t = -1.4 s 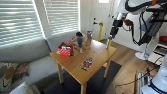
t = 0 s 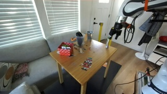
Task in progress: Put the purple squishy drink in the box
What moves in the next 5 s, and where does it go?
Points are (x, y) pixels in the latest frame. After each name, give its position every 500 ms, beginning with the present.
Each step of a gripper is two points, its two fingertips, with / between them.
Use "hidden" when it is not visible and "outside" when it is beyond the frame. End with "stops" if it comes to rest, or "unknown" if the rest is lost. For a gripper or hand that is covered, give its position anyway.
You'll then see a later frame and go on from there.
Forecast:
squishy drink pouch: (108, 43) (108, 43) (108, 43) (108, 43) (106, 41) (105, 39) (104, 37) (102, 35) (88, 24) (74, 25) (69, 35)
gripper: (116, 39)/(110, 39) (114, 39)/(108, 38) (114, 40)/(107, 40) (112, 40)/(107, 39) (109, 40)/(107, 40) (107, 38)/(105, 37) (107, 34)/(106, 34) (104, 31)/(102, 31) (89, 19)/(88, 19) (76, 21)/(75, 21) (71, 30)/(70, 30)

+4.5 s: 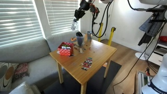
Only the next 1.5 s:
squishy drink pouch: (74, 25) (69, 34) (68, 41) (67, 46)
gripper: (76, 21)/(75, 21) (71, 29)/(70, 30) (69, 37)/(68, 38) (69, 37)/(67, 38)

